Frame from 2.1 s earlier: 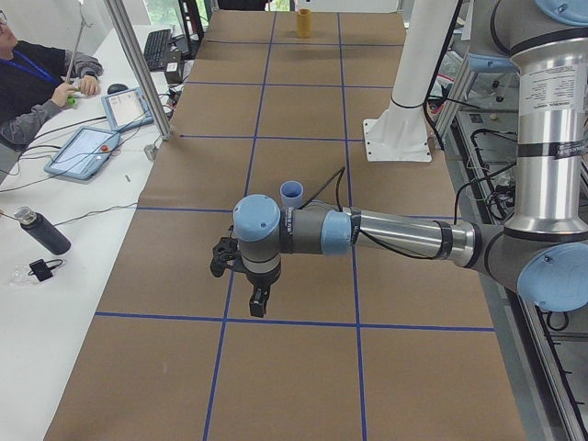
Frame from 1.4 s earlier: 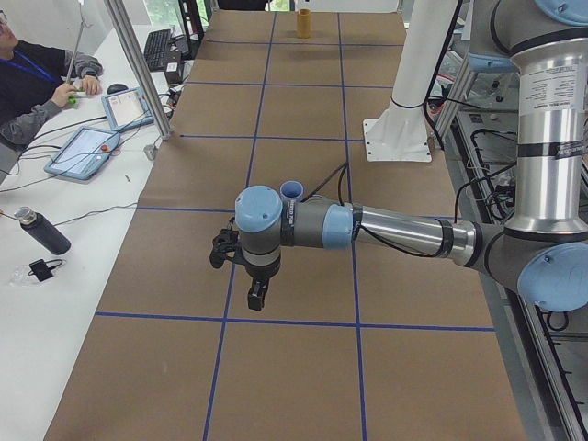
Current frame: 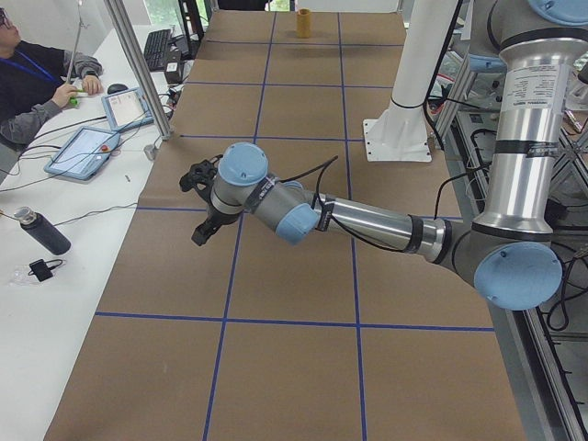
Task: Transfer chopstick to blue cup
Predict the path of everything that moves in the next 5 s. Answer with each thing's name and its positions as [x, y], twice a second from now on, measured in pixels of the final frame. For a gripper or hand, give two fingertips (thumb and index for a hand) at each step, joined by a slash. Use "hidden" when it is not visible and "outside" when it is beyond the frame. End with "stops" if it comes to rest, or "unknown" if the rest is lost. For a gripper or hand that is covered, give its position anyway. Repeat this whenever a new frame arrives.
blue cup: [291, 197] [291, 197] [291, 197] [292, 195] [293, 189] [295, 182] [295, 157] [294, 127] [298, 126] [301, 126] [304, 126]
robot's left gripper: [204, 239]/[228, 217] [238, 195]/[250, 172] [263, 203]/[272, 183] [276, 207]/[284, 188] [284, 207]/[291, 193] [290, 191]/[291, 190] [286, 160]/[287, 159] [293, 131]/[293, 130] [302, 127]/[302, 126] [302, 129]/[302, 128] [299, 127]/[301, 120]
robot's right gripper: [293, 2]/outside [284, 12]/[286, 6] [283, 17]/[285, 10] stops

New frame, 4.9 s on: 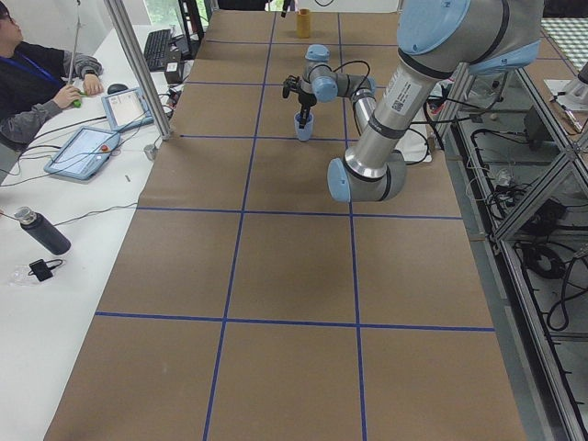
robot's left gripper: [301, 128]/[302, 125] [286, 123]/[292, 110] [242, 152]/[259, 138] [206, 227]/[231, 210] [208, 263]/[234, 243] stops
robot's right gripper: [283, 18]/[286, 11] [283, 18]/[286, 11] [288, 12]/[290, 5] [301, 1]/outside outside outside [288, 0]/outside [291, 4]/[297, 1] [290, 2]/[291, 1] outside outside

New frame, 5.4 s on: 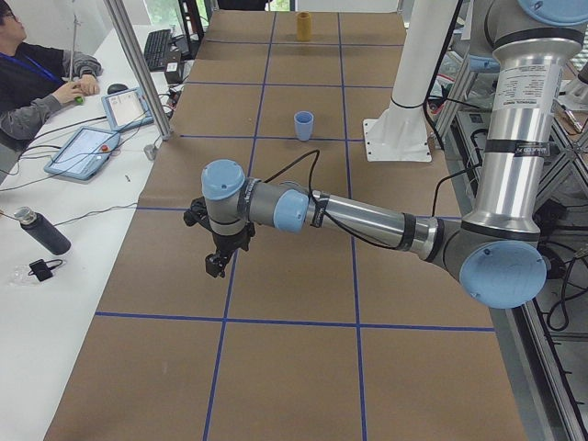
pink chopstick: hidden [280, 6] [277, 27] [279, 54] [286, 75] [294, 96] [298, 107] stops
hand on the left: [78, 84]/[84, 90] [107, 87]/[116, 87] [117, 89]/[127, 86] stops
hand on the right: [82, 86]/[87, 94] [75, 86]/[81, 91] [71, 86]/[77, 91] stops
robot's left gripper: [222, 274]/[244, 251] [223, 293]/[241, 264] [226, 305]/[241, 273] [228, 306]/[242, 274] [228, 308]/[243, 276] [228, 308]/[243, 276] [228, 308]/[243, 276] [229, 309]/[243, 276] [231, 311]/[244, 278] [242, 320]/[253, 286] [246, 321]/[257, 287]
robot's right gripper: outside outside [261, 7]/[262, 7] [264, 41]/[265, 41] [272, 66]/[273, 65] [280, 77]/[282, 76] [280, 85]/[284, 82] [269, 77]/[281, 69] [250, 51]/[259, 40] [255, 30]/[258, 19] [279, 11]/[278, 2]

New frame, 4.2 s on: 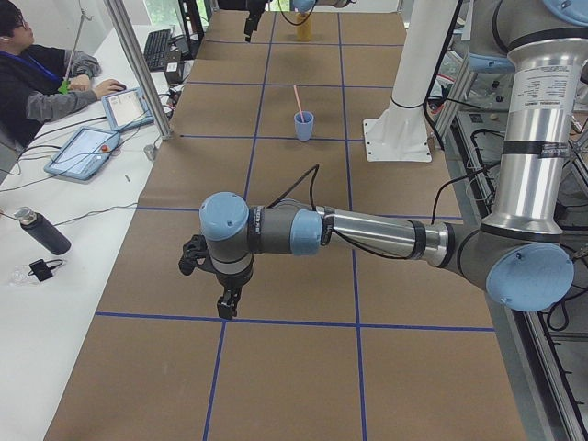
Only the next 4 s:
robot's left gripper: [233, 313]/[246, 281] [244, 320]/[255, 286] [246, 320]/[257, 287] stops
robot's right gripper: [249, 44]/[255, 34] [262, 23]/[263, 13] [287, 8]/outside [304, 10]/[303, 1] stops

